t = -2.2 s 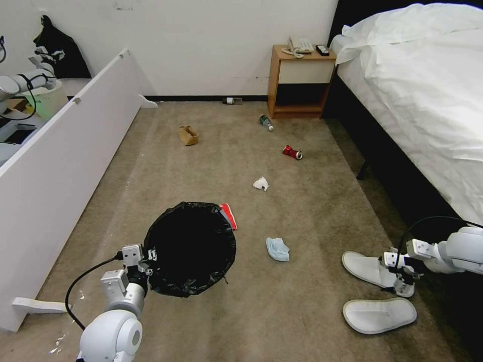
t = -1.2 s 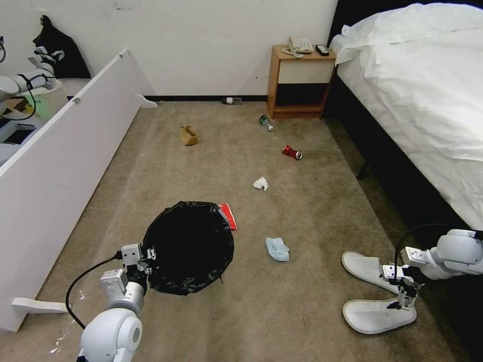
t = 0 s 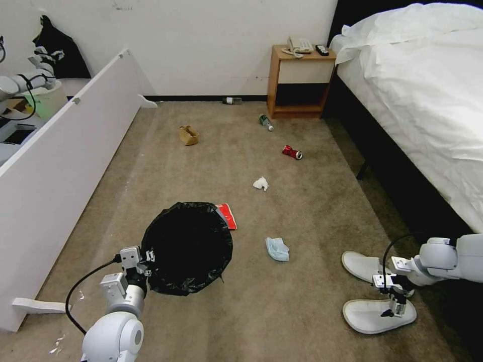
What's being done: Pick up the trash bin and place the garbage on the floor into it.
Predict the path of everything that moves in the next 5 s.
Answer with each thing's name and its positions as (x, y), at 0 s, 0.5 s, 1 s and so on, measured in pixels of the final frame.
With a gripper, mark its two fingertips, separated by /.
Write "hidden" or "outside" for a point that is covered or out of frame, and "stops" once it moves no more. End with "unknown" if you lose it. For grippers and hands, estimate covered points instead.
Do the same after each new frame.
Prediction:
robot's right gripper: (373, 285)/(382, 315) (370, 284)/(379, 313) (371, 285)/(380, 315) (368, 287)/(378, 316) (367, 287)/(376, 316) (364, 287)/(373, 316) (366, 285)/(375, 314) (370, 282)/(378, 310) (373, 278)/(381, 306) (376, 276)/(383, 304) (364, 274)/(371, 300)

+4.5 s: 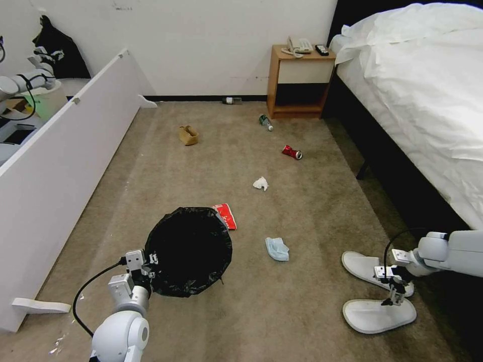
robot's right gripper: (376, 276)/(383, 304) (364, 274)/(371, 300) (359, 278)/(366, 305) (359, 280)/(366, 307) (347, 283)/(355, 309) (344, 285)/(352, 312) (354, 284)/(362, 312) (363, 282)/(371, 310) (378, 290)/(389, 319) (379, 296)/(391, 326) (366, 294)/(378, 323)

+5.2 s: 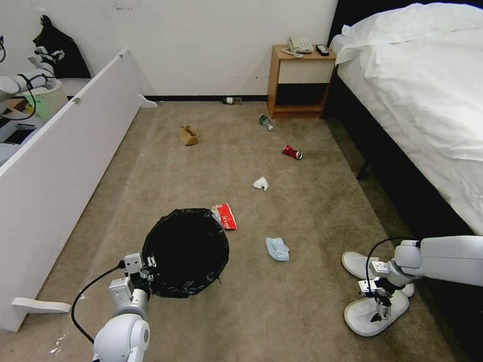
robot's right gripper: (361, 293)/(372, 320) (359, 290)/(369, 317) (360, 292)/(371, 319) (362, 293)/(373, 320) (363, 288)/(373, 316) (361, 284)/(371, 311) (361, 288)/(372, 315) (366, 294)/(378, 322) (371, 299)/(384, 327) (369, 297)/(383, 326) (365, 289)/(376, 317)

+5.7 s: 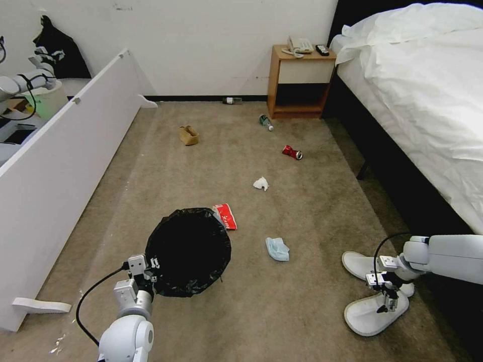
robot's right gripper: (369, 284)/(379, 311) (367, 281)/(376, 308) (363, 280)/(370, 302) (357, 285)/(359, 292) (350, 286)/(350, 286) (350, 290)/(350, 291) (349, 290)/(354, 304) (351, 290)/(361, 317) (352, 295)/(363, 323) (346, 296)/(357, 324) (345, 306)/(357, 336)

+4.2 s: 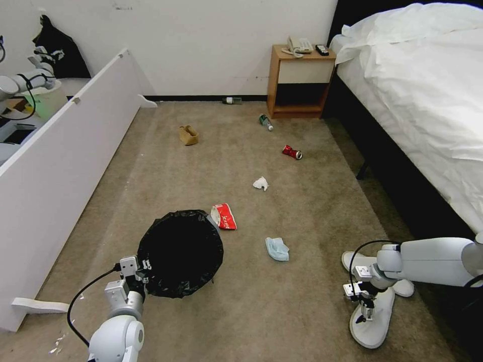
white trash bin with black liner: (180, 253) (180, 253) (179, 253) (178, 254) (176, 254) (174, 255) stops
robot's left gripper: (146, 253)/(146, 253) (146, 253)/(146, 253) (143, 254)/(143, 254) (143, 255)/(143, 255) (142, 257)/(142, 257) (139, 259)/(139, 259) (137, 262)/(137, 262) stops
robot's right gripper: (346, 294)/(358, 322) (345, 300)/(356, 329) (349, 308)/(362, 338) (366, 300)/(383, 329) (376, 292)/(398, 319) (369, 298)/(392, 324) (365, 299)/(387, 325) (369, 302)/(384, 320) (371, 306)/(374, 310) (368, 305)/(368, 305) (365, 305)/(365, 305)

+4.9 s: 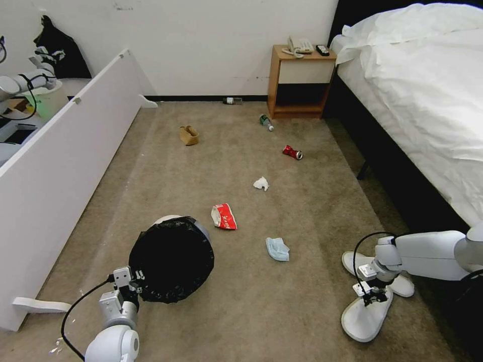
white trash bin with black liner: (171, 259) (173, 256) (176, 254) (180, 252) (185, 252) (190, 251) (195, 252) (200, 254) (196, 254) (196, 252) (196, 250)
white slipper: (367, 315) (360, 320) (353, 318) (345, 306) (337, 292) (327, 275) (315, 257) (304, 248) (299, 246) (290, 246) (281, 247)
robot's left gripper: (139, 264)/(139, 264) (142, 261)/(142, 260) (144, 259)/(145, 259) (147, 262)/(147, 262) (154, 266)/(154, 265) (162, 267)/(162, 267) (172, 270)/(172, 270) (175, 271)/(175, 271) (167, 268)/(168, 268) stops
robot's right gripper: (366, 304)/(366, 304) (359, 309)/(359, 310) (354, 304)/(355, 304) (351, 300)/(351, 300) (345, 288)/(345, 288) (339, 270)/(339, 270) (331, 248)/(331, 249) (322, 239)/(322, 239) (316, 233)/(316, 233) (310, 227)/(310, 228) (298, 226)/(298, 226)

